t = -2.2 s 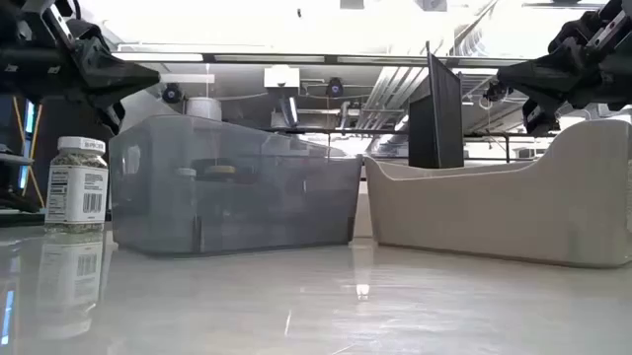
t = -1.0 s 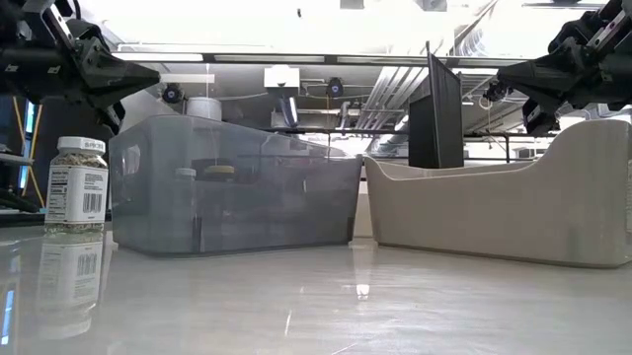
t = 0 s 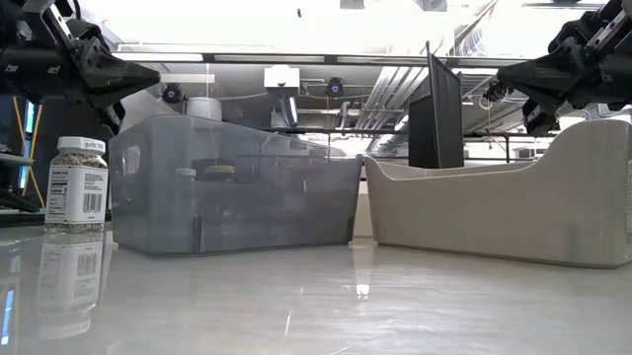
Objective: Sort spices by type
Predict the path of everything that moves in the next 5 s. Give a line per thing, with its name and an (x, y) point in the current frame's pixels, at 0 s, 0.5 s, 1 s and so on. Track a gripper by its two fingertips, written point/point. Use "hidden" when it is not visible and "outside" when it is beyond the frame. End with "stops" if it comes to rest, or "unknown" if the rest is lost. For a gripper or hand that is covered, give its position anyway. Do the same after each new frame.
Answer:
white-capped spice jar with green herbs: (77, 184) (77, 184) (77, 184) (77, 184) (77, 184) (77, 184) (77, 184) (75, 184) (75, 184) (76, 184) (136, 83)
robot's left gripper: (158, 79)/(158, 79) (158, 79)/(158, 79) (160, 72)/(160, 72) (158, 6)/outside (90, 86)/(57, 65) (114, 134)/(68, 123) (122, 142)/(79, 130) (102, 175)/(56, 169) (97, 188)/(53, 184) (89, 184)/(63, 182) (198, 45)/(179, 31)

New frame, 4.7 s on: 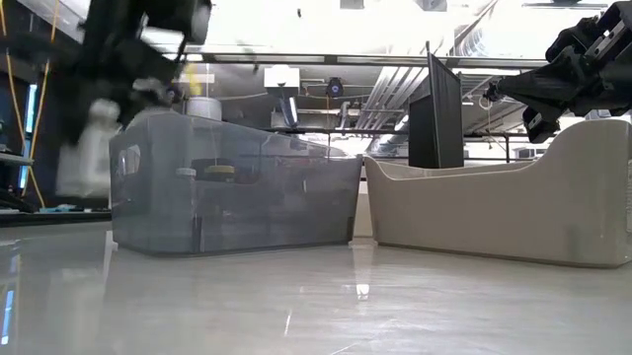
white-capped spice jar with green herbs: (91, 151) (166, 37) (180, 113) (164, 178) stops
robot's left gripper: (108, 147)/(84, 142) (177, 41)/(142, 29) (195, 116)/(155, 115) (190, 162)/(129, 162) (205, 99)/(150, 95) (214, 59)/(201, 55) (208, 90)/(215, 91) (191, 137)/(200, 137) (189, 164)/(195, 163) (183, 180)/(190, 178) (181, 185)/(190, 185)

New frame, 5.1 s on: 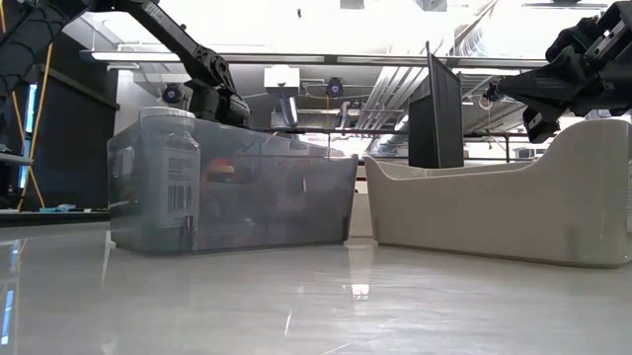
white-capped spice jar with green herbs: (169, 178) (169, 178) (169, 178) (169, 178) (169, 178) (169, 178) (164, 177) (157, 176) (156, 176) (150, 176) (144, 176)
white-capped spice jar: hidden hidden (212, 131) (230, 40) (246, 107) (236, 141) (227, 137) (224, 135) (226, 148) (208, 178) (209, 183)
robot's left gripper: (181, 186)/(191, 185) (172, 189)/(179, 189) (206, 119)/(212, 117) (231, 41)/(213, 28) (249, 110)/(225, 103) (240, 133)/(217, 126) (225, 129)/(201, 121) (221, 126)/(195, 118) (235, 130)/(202, 123) (218, 160)/(183, 156) (224, 161)/(176, 155)

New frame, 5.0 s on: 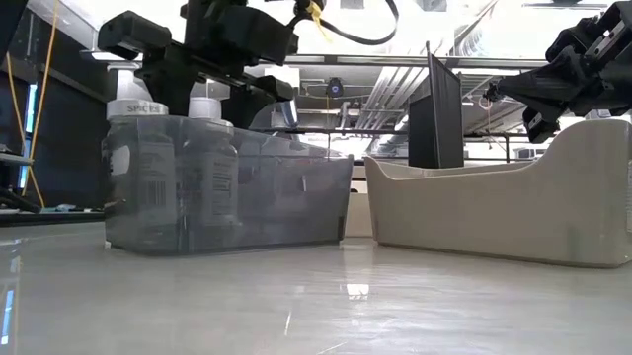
white-capped spice jar: (209, 183) (209, 183) (209, 183) (209, 183) (209, 183) (205, 183) (200, 182) stops
robot's left gripper: (224, 161)/(176, 155) (260, 106)/(223, 96) (272, 145)/(270, 145) (256, 162)/(256, 162) (250, 163)/(250, 163) (237, 167)/(237, 167) (226, 164)/(226, 164) (248, 146)/(248, 146) (274, 40)/(274, 40) outside outside
robot's right gripper: (499, 87)/(499, 87) (499, 87)/(499, 87) (499, 88)/(499, 88) (498, 88)/(498, 88) (499, 88)/(498, 88) (498, 88)/(498, 88) (499, 88)/(498, 88) (499, 88)/(499, 88) (499, 88)/(499, 88) (494, 44)/(493, 44) outside

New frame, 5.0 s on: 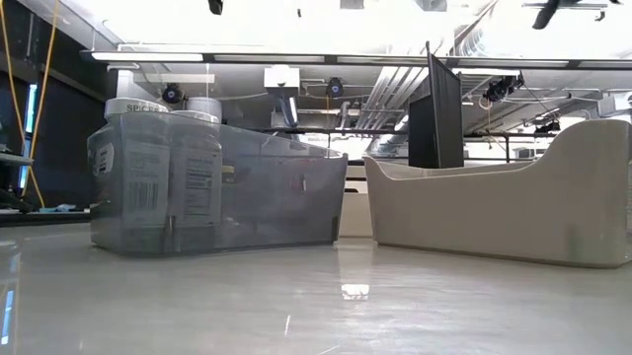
robot's right gripper: outside (481, 26)/(485, 36) (612, 107)/outside outside outside outside (629, 204)/outside (627, 213)/outside outside outside outside

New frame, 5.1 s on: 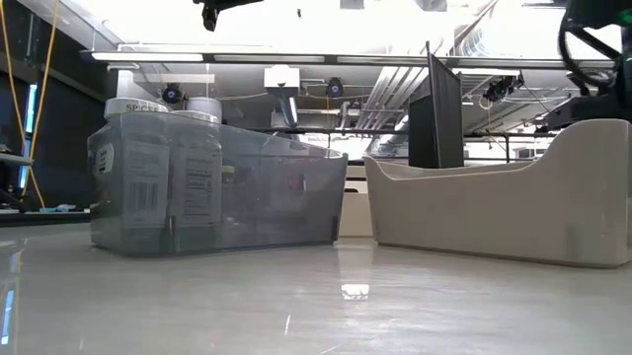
white-capped spice jar: hidden hidden hidden hidden hidden hidden hidden hidden hidden (266, 14) (275, 88)
robot's left gripper: outside outside outside outside outside outside outside outside outside (280, 3)/outside (289, 76)/(267, 73)
robot's right gripper: outside outside outside (422, 14)/(440, 37) outside outside outside outside outside outside outside

